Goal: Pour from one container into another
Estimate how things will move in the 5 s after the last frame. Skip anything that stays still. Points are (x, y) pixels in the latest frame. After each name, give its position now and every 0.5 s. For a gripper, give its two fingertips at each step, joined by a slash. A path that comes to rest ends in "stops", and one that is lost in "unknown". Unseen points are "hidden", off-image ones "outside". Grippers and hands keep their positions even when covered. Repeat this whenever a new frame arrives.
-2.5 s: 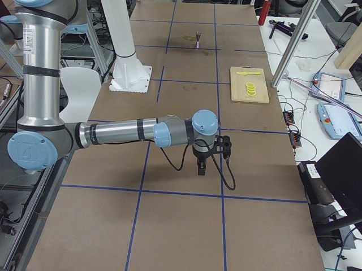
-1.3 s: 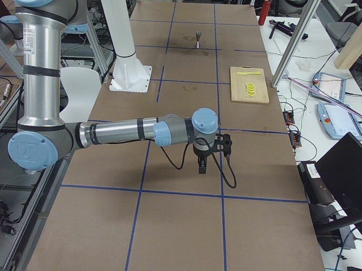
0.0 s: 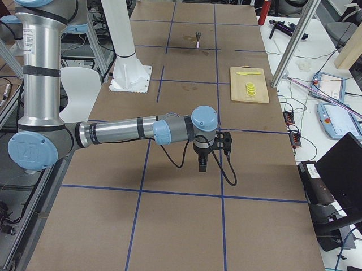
robot's left gripper: outside/(201, 1) outside/(202, 0) outside/(204, 0) outside/(204, 0) (210, 0)/(208, 4) (209, 17)/(208, 21) (206, 28)/(206, 33) (203, 26)/(202, 31) (197, 22)/(195, 26) (194, 29)/(193, 33) (195, 34)/(193, 39)
robot's right gripper: (202, 150)/(202, 168) (204, 148)/(205, 167) (207, 146)/(208, 164) stops

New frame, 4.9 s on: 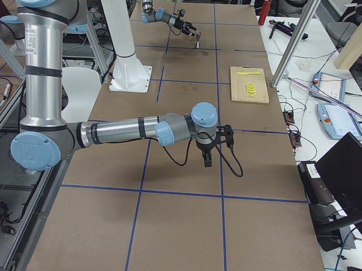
robot's left gripper: (195, 33)/(193, 38) (195, 38)/(194, 43) (195, 41)/(194, 47) (195, 42)/(194, 47) (196, 42)/(195, 47) (197, 41)/(196, 46) (197, 41)/(197, 46) stops

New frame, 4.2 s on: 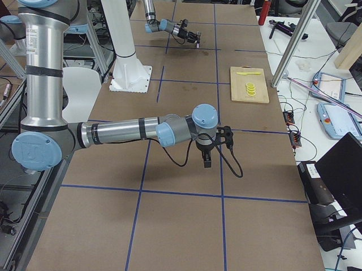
robot's left gripper: (198, 43)/(198, 46) (198, 43)/(198, 45) (199, 42)/(199, 44) (200, 40)/(200, 41) (201, 42)/(200, 43) (201, 45)/(201, 46) (202, 46)/(201, 47) (204, 46)/(203, 47) stops
robot's right gripper: (204, 146)/(207, 164) (204, 146)/(207, 164) (204, 146)/(207, 164) (205, 145)/(208, 162) (206, 133)/(210, 149) (207, 115)/(210, 131) (200, 106)/(203, 120) (190, 106)/(193, 117) (190, 108)/(190, 121) (190, 112)/(189, 125) (190, 116)/(188, 128)

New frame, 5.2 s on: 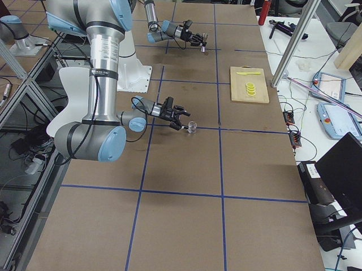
small clear glass cup: (192, 127) (192, 127) (192, 127) (192, 127) (192, 127) (192, 127) (192, 127) (192, 126) (193, 121) (194, 113) (195, 99)
robot's right gripper: (190, 116)/(189, 128) (190, 118)/(189, 129) (191, 119)/(189, 130) (193, 121)/(191, 132) (194, 123)/(192, 134) (194, 124)/(192, 134) (194, 125)/(193, 134) (195, 127)/(194, 133) (196, 122)/(195, 128) (196, 113)/(196, 119) (198, 96)/(198, 101)

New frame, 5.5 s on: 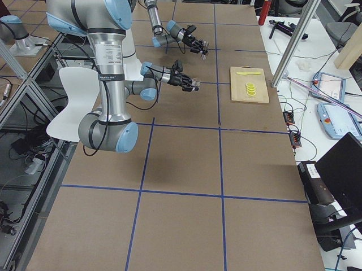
steel jigger: (205, 50) (202, 54) (198, 58) (197, 60) (196, 63) (196, 64) stops
small clear glass cup: (196, 84) (194, 73) (192, 63) (194, 59) (195, 56) (197, 56) (198, 55) stops
robot's left gripper: (206, 55)/(204, 57) (204, 56)/(202, 58) (200, 63)/(198, 65) (197, 67)/(195, 68) (197, 68)/(195, 69) (197, 70)/(195, 71) stops
robot's right gripper: (197, 85)/(198, 89) (194, 72)/(196, 77) (192, 65)/(194, 69) (192, 59)/(194, 63) (195, 58)/(198, 61) (197, 58)/(200, 60) (198, 58)/(200, 59) (198, 59)/(201, 60) stops

